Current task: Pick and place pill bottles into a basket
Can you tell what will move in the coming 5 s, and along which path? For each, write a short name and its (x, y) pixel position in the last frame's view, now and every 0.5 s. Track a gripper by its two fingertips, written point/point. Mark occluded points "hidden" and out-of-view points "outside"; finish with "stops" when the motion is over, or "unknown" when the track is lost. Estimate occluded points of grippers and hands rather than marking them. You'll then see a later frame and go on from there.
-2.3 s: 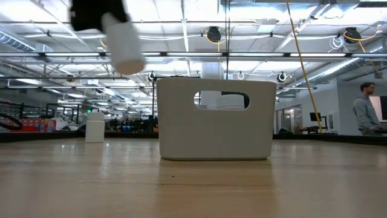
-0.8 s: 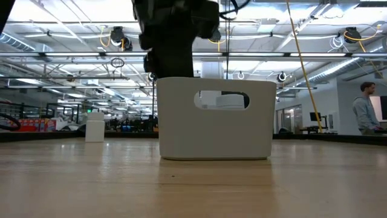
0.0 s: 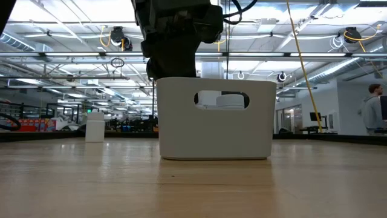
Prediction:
white pill bottle: (95, 128) (95, 128) (95, 128) (95, 128) (95, 128) (95, 128) (95, 128) (95, 128) (95, 128) (95, 128) (61, 130)
robot's left gripper: (190, 109)/(196, 105) (194, 108)/(200, 103) (192, 118)/(200, 114) (175, 84)/(177, 76) (139, 55)/(144, 53) (119, 61)/(128, 61) (106, 94)/(117, 90) (99, 107)/(111, 104) (97, 112)/(108, 110) (97, 112)/(109, 109) (93, 116)/(105, 114)

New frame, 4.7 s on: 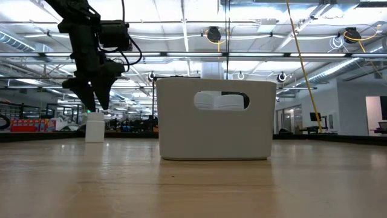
white pill bottle: (95, 128) (44, 131) (10, 133) (1, 134) (5, 134) (11, 134) (13, 134) (17, 134) (51, 121) (92, 105) (128, 83)
robot's left gripper: (97, 112)/(108, 110) (89, 122)/(101, 120) (85, 123)/(96, 120) (31, 118)/(49, 122) (20, 118)/(42, 122) (21, 117)/(43, 122) (16, 121)/(39, 128) (3, 132)/(27, 140) (11, 143)/(30, 148) (53, 130)/(66, 132) (145, 88)/(154, 78)
robot's right gripper: outside outside outside outside outside outside outside outside outside outside outside/(286, 3)

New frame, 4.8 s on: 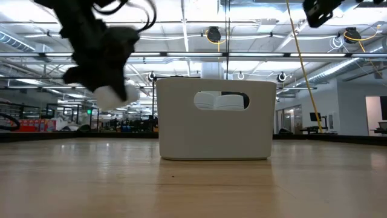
white pill bottle: (116, 96) (145, 64) (168, 36) (168, 28) (169, 28) (165, 32) (166, 29) (169, 23) (174, 27) (183, 35) (194, 43)
robot's left gripper: (115, 109)/(126, 103) (169, 60)/(175, 46) (174, 50)/(177, 34) (175, 44)/(177, 26) (176, 43)/(178, 25) (175, 46)/(177, 29) (172, 47)/(174, 30) (177, 36)/(178, 17) (176, 37)/(178, 18) (176, 43)/(178, 24) (164, 50)/(167, 35)
robot's right gripper: outside (267, 11)/(257, 31) outside/(217, 19) outside/(194, 20) outside/(187, 15) outside/(181, 23) (183, 9)/(179, 35) (181, 4)/(176, 32) (179, 3)/(174, 26) (182, 9)/(179, 26) (201, 32)/(200, 44)

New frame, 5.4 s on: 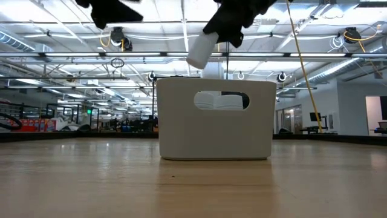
white pill bottle: (203, 48) (195, 83) (201, 95) (204, 102) (209, 112) (212, 121) stops
robot's left gripper: (145, 21)/(144, 2) (129, 9)/outside (129, 13)/outside (128, 15)/outside (127, 17)/outside (127, 18)/outside (128, 21)/(122, 1) (130, 26)/(120, 6) (113, 68)/(99, 55) (116, 58)/(105, 45) (115, 64)/(109, 55)
robot's right gripper: (204, 35)/(205, 44) (196, 69)/(197, 74) (197, 75)/(198, 80) (195, 89)/(196, 93) (194, 104)/(196, 107) (195, 112)/(196, 115) (195, 90)/(195, 96) (225, 37)/(222, 50) (312, 35)/(290, 53) (344, 30)/(318, 46) (354, 32)/(328, 44)

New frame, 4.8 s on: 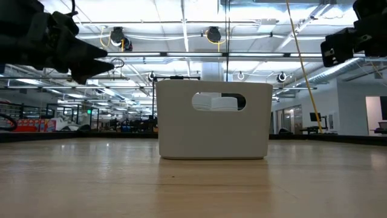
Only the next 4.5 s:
robot's left gripper: (115, 66)/(108, 53) (115, 72)/(113, 67) stops
robot's right gripper: (353, 26)/(326, 40) (338, 41)/(316, 49) (333, 39)/(314, 53) stops

